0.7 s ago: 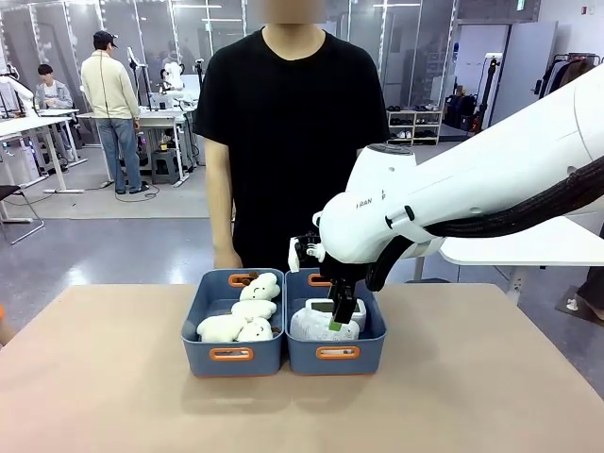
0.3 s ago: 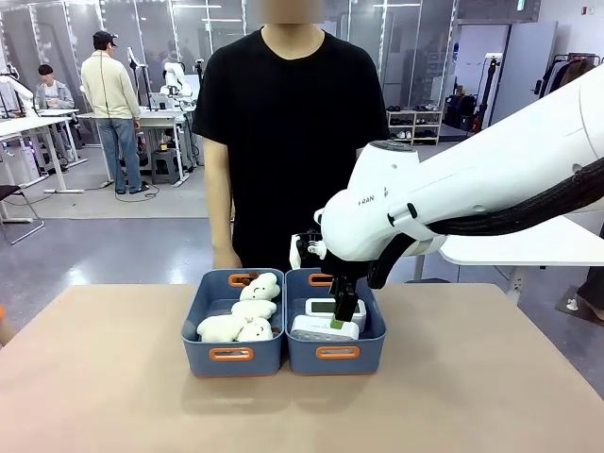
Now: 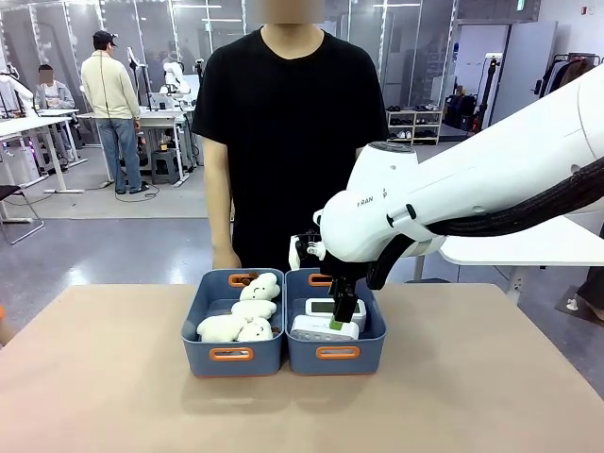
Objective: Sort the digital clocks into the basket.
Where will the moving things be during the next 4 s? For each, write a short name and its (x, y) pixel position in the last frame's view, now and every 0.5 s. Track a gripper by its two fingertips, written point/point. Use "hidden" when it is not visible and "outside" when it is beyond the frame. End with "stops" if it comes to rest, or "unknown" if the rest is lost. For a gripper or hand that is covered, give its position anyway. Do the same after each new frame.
robot gripper: (335, 329)/(341, 326) (333, 329)/(339, 325) (339, 322)/(346, 320) (414, 291)/(423, 299) (489, 274)/(499, 291) outside outside outside outside

